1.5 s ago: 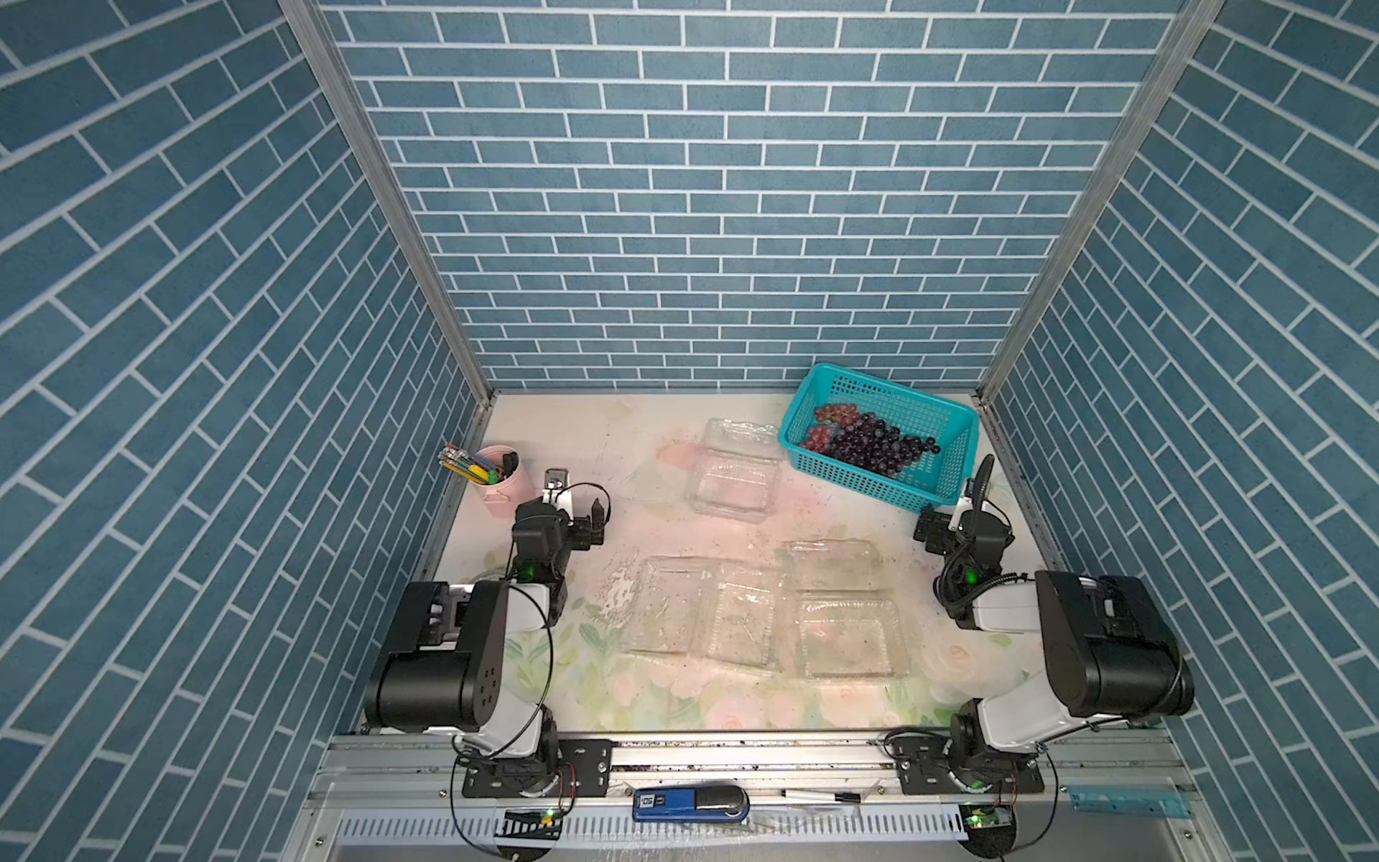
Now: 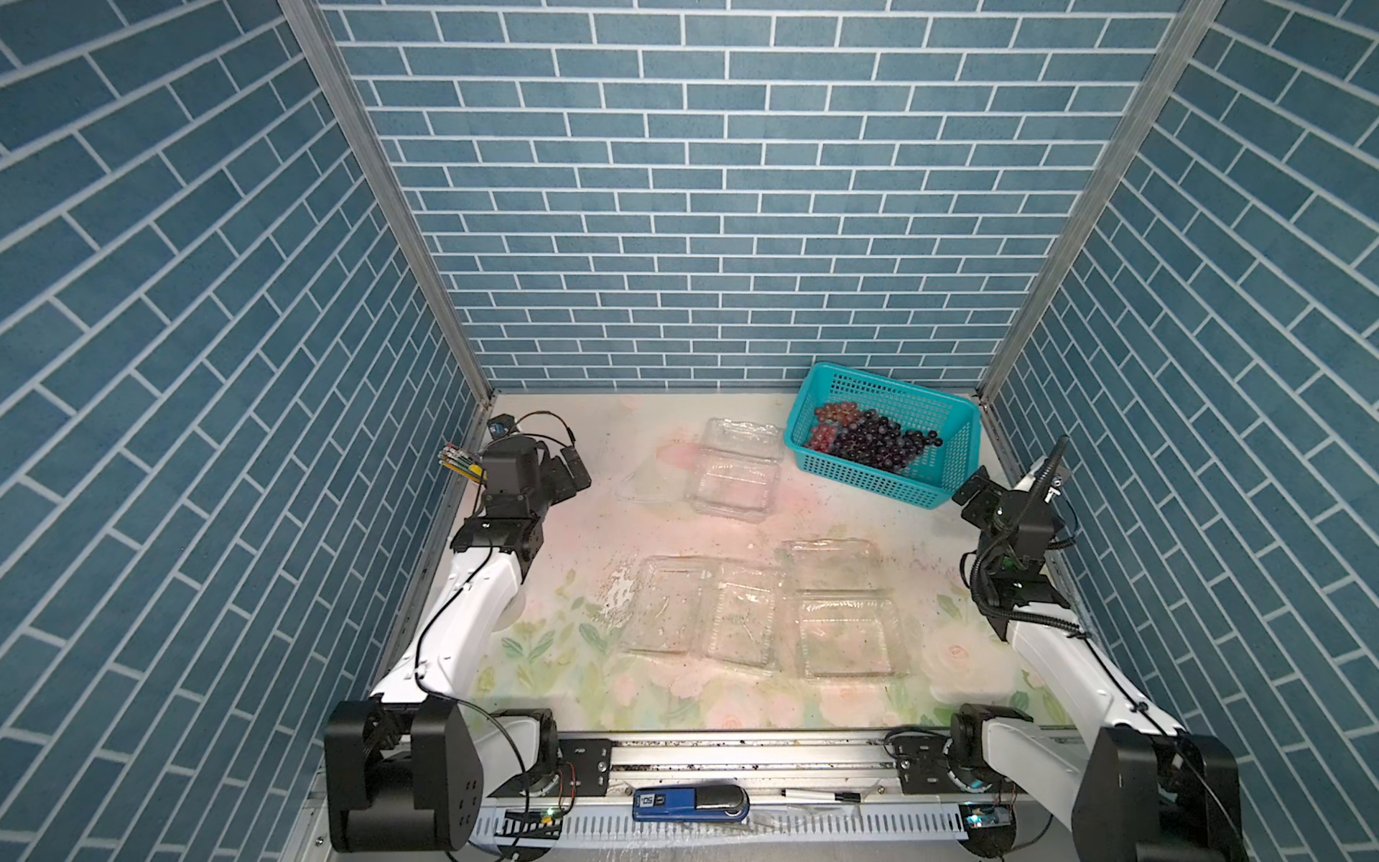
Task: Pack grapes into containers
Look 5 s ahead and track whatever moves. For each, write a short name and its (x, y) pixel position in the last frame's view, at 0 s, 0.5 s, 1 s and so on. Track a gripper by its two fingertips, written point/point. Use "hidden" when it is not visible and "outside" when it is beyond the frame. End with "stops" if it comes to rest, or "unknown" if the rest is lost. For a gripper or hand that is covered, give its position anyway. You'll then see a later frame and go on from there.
clear plastic clamshell container: (702, 610) (702, 610) (702, 610) (699, 607) (680, 591) (660, 575) (641, 547) (634, 520) (627, 509) stops
robot's left gripper: (524, 476)/(577, 455) (604, 538)/(645, 512) (631, 554)/(670, 528) (618, 569)/(650, 534) (613, 569)/(642, 534) (597, 557)/(624, 519) (595, 558)/(623, 520) (594, 546)/(623, 508) (645, 536)/(685, 511) (712, 552)/(754, 537) (721, 556)/(763, 540)
robot's right gripper: (981, 470)/(1035, 502) (879, 501)/(931, 516) (786, 556)/(833, 533) (736, 572)/(761, 545) (727, 573)/(736, 562) (691, 536)/(695, 533) (664, 503)/(670, 501) (662, 493)/(688, 484) (788, 515)/(829, 508) (876, 593)/(914, 595) (872, 620)/(902, 623)

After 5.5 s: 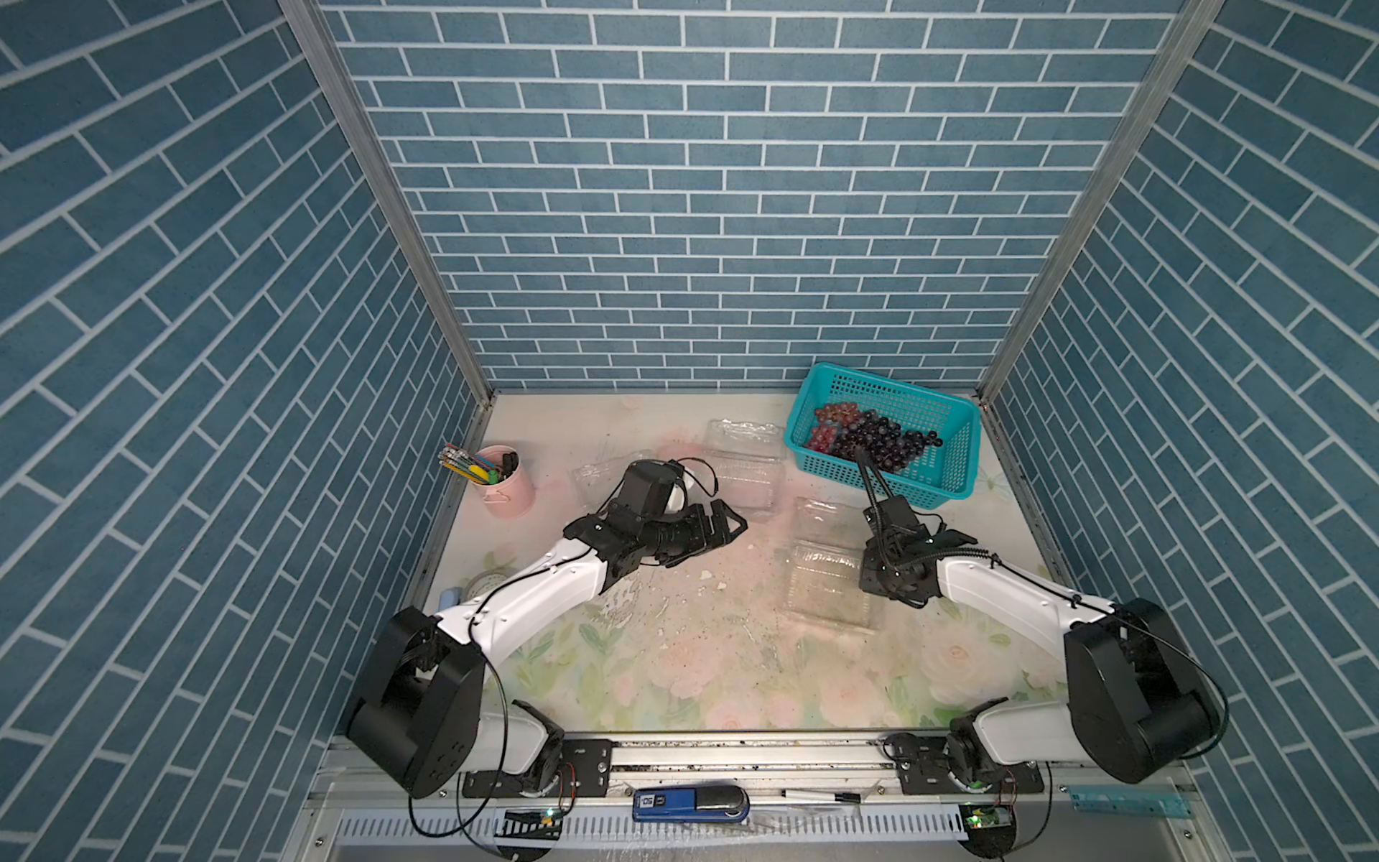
clear plastic clamshell container: (830, 567) (821, 539) (823, 539) (823, 539) (824, 542) (826, 550) stops
robot's left gripper: (706, 543)/(746, 526) (699, 532)/(740, 514) (723, 491)/(763, 474) (754, 416)/(791, 399) (788, 432)/(818, 412) (797, 440)/(828, 420) (794, 450)/(828, 430) (759, 434)/(800, 421) (792, 434)/(837, 435) stops
robot's right gripper: (876, 581)/(883, 582) (863, 547)/(884, 552) (871, 471)/(915, 482) (927, 434)/(971, 458) (940, 444)/(980, 471) (935, 447)/(974, 473) (948, 452)/(994, 477) (926, 425)/(970, 443) (885, 460)/(918, 473) (883, 460)/(906, 470) (902, 452)/(919, 461)

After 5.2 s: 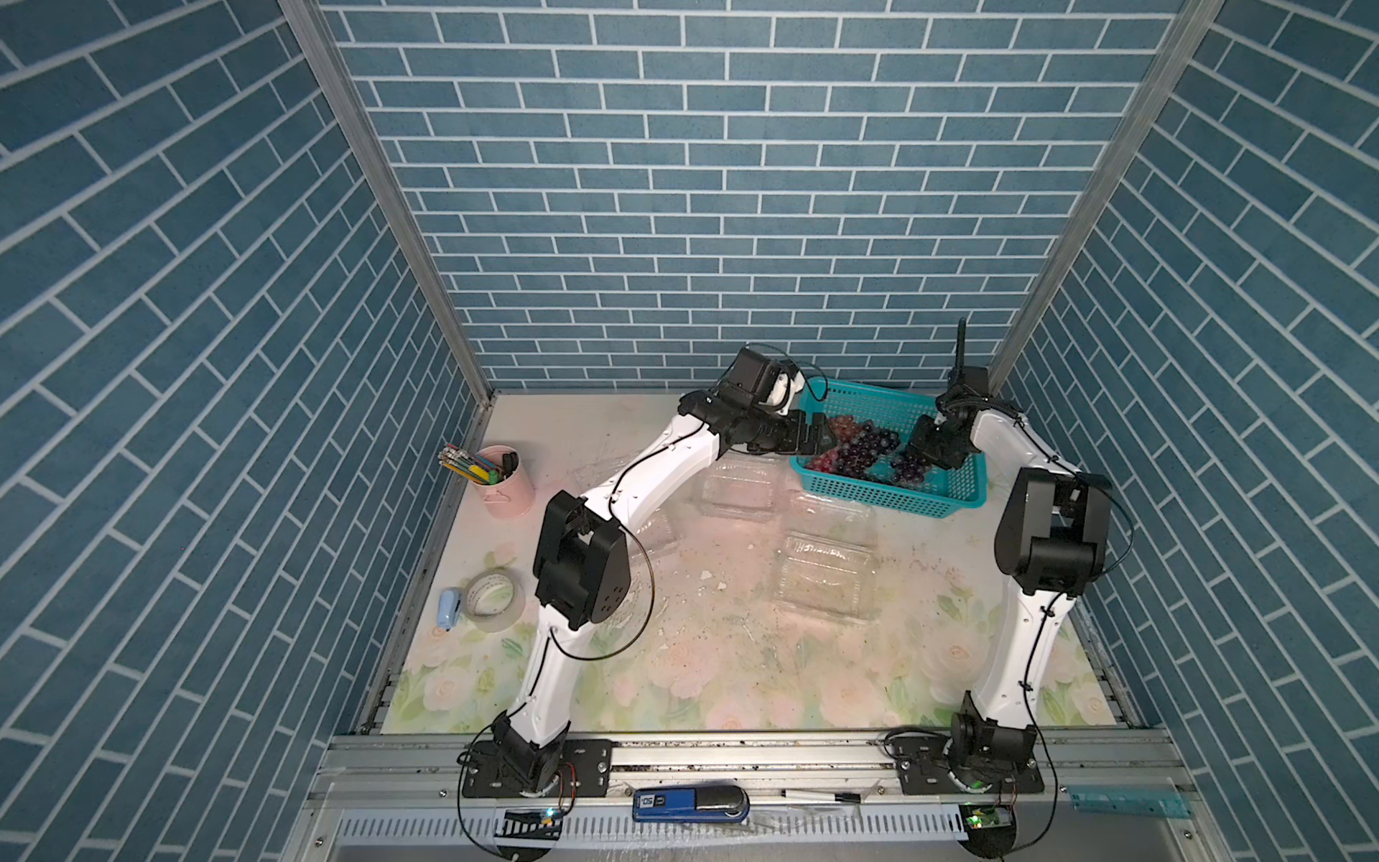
dark purple grape bunch: (905, 463) (907, 452) (902, 443) (883, 455) (851, 499) (817, 556) (817, 574) stops
robot's left gripper: (790, 442)/(835, 442) (791, 443)/(836, 442) (785, 456)/(829, 452) (774, 454)/(817, 447) (752, 480)/(794, 471) (743, 492)/(785, 481) (743, 490)/(785, 479) (742, 499)/(784, 488) (737, 533)/(776, 518) (745, 544)/(781, 524) (745, 549)/(780, 528)
robot's right gripper: (907, 448)/(924, 457) (912, 433)/(928, 442) (913, 414)/(929, 423) (889, 416)/(905, 422) (845, 484)/(861, 487) (807, 534)/(821, 532) (816, 555)/(832, 552) (819, 550)/(840, 546) (826, 551)/(856, 549) (814, 584)/(844, 587) (812, 577)/(842, 581)

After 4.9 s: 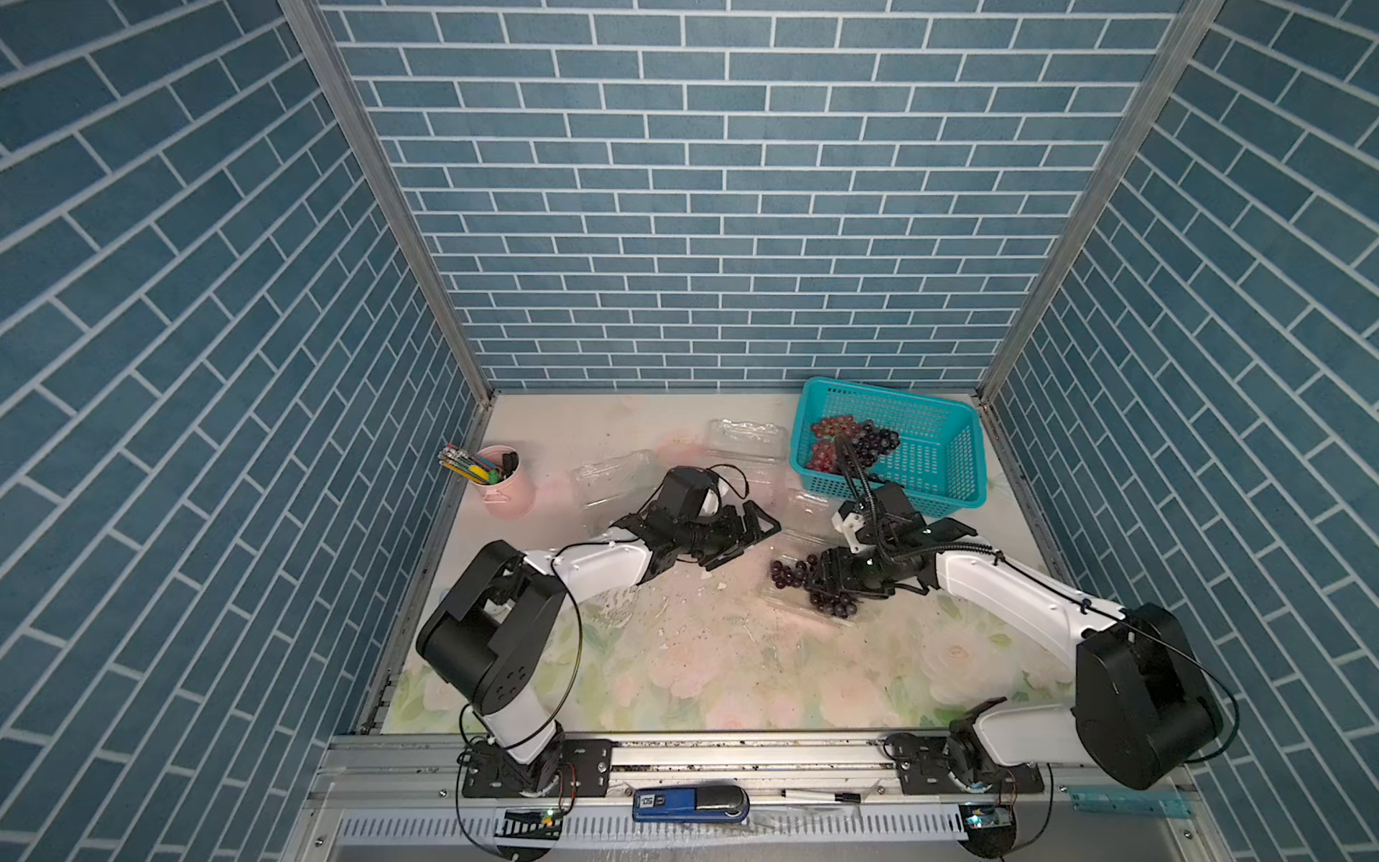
robot's left gripper: (744, 549)/(779, 528) (747, 545)/(782, 524) (747, 546)/(783, 525) (747, 546)/(783, 525) (751, 514)/(789, 496) (753, 446)/(790, 426) (755, 437)/(783, 400) (749, 423)/(773, 381) (751, 427)/(774, 385) stops
robot's right gripper: (810, 584)/(840, 588) (817, 577)/(853, 580) (816, 607)/(855, 610) (808, 604)/(847, 607) (827, 522)/(873, 532) (864, 410)/(905, 429) (822, 412)/(850, 432) (807, 442)/(834, 459) (812, 458)/(828, 468) (807, 439)/(817, 446) (807, 424)/(817, 432)

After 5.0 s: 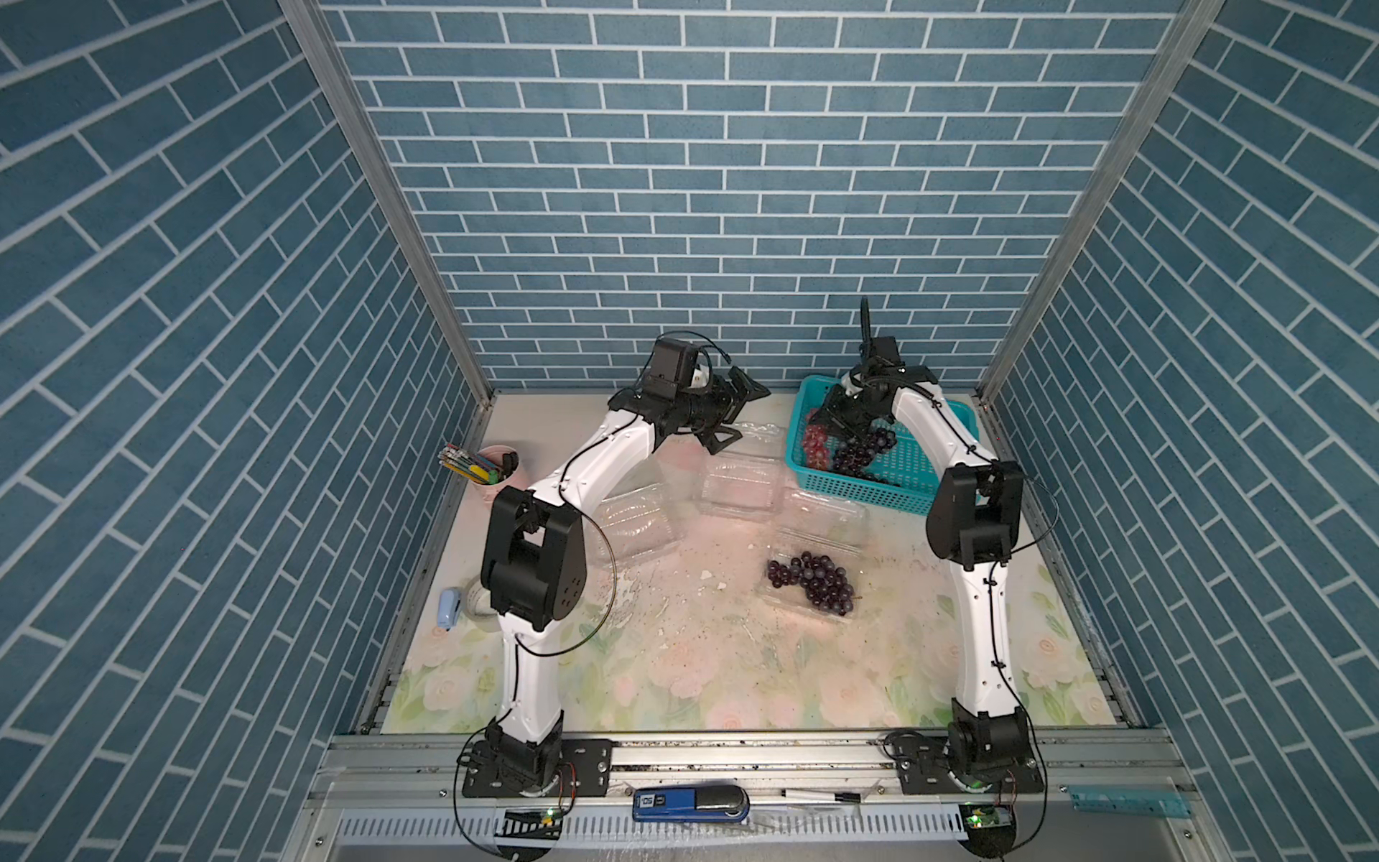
red grape bunch: (817, 444) (819, 433) (818, 471) (817, 509) (811, 513) (805, 517) (803, 519) (806, 519) (809, 525) (811, 556) (806, 585)
robot's left gripper: (741, 432)/(767, 392) (741, 432)/(770, 393) (745, 437)/(776, 401) (743, 463)/(776, 431) (741, 511)/(774, 485) (746, 508)/(777, 483) (746, 514)/(776, 489) (746, 519)/(777, 493) stops
robot's right gripper: (808, 422)/(817, 430) (819, 408)/(828, 416) (832, 405)/(843, 412) (824, 474)/(835, 478) (816, 545)/(829, 547) (800, 521)/(833, 525) (785, 510)/(809, 514) (794, 507)/(804, 509) (799, 510)/(808, 512) (798, 543)/(807, 544) (788, 578)/(798, 577)

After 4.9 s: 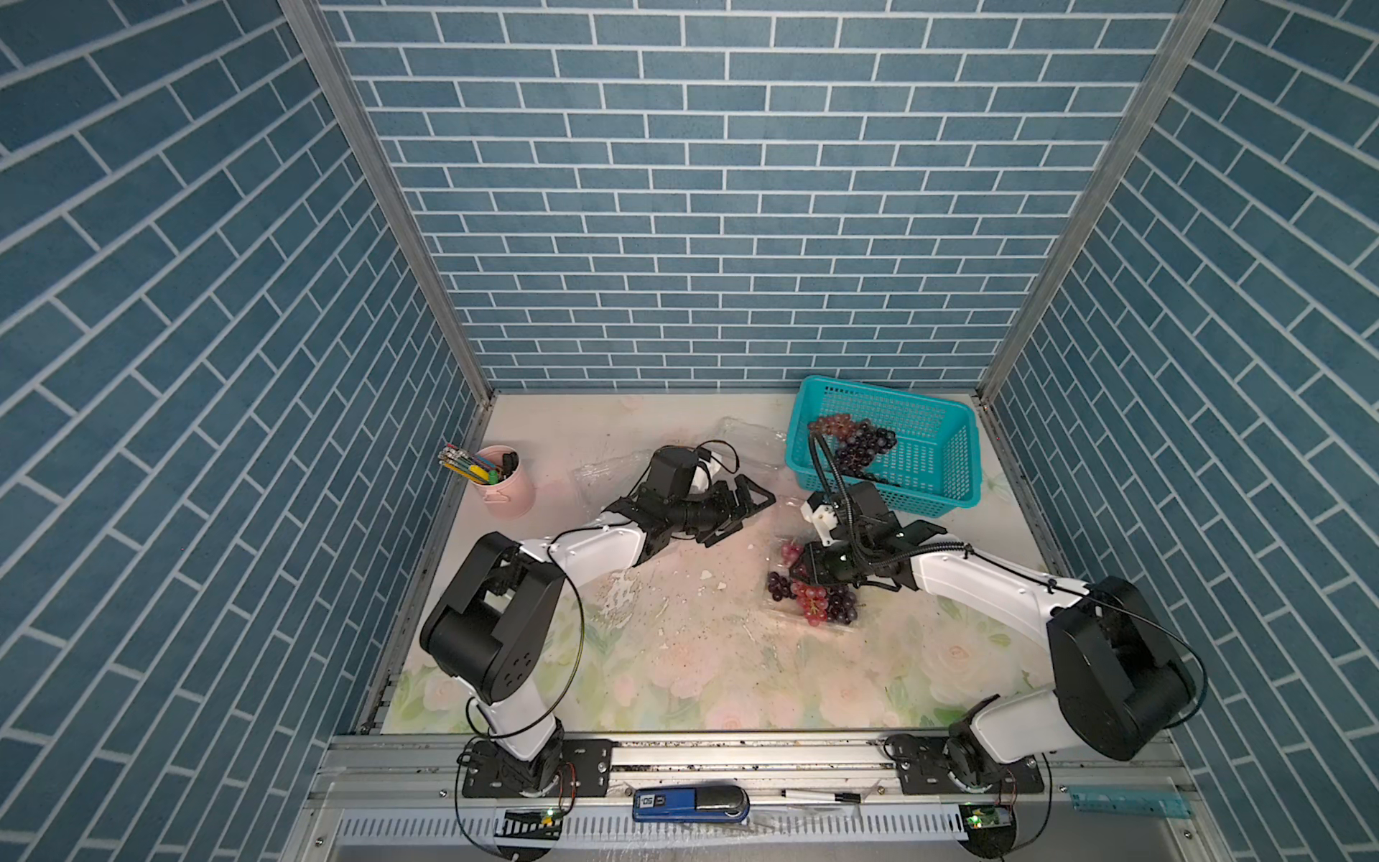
robot's left gripper: (743, 523)/(774, 499) (741, 525)/(773, 501) (741, 525)/(772, 501) (737, 527)/(769, 503) (737, 528)/(769, 504) (736, 527)/(768, 503) (734, 530)/(766, 507) (733, 534)/(765, 510) (735, 535)/(767, 512) (748, 553)/(779, 526) (765, 543)/(793, 515)
robot's right gripper: (791, 573)/(800, 573) (788, 580)/(805, 577) (783, 564)/(804, 560) (771, 571)/(789, 568) (799, 571)/(830, 563) (819, 610)/(862, 595) (825, 623)/(870, 602) (826, 612)/(872, 592) (842, 562)/(896, 560) (820, 546)/(863, 560) (803, 545)/(843, 558)

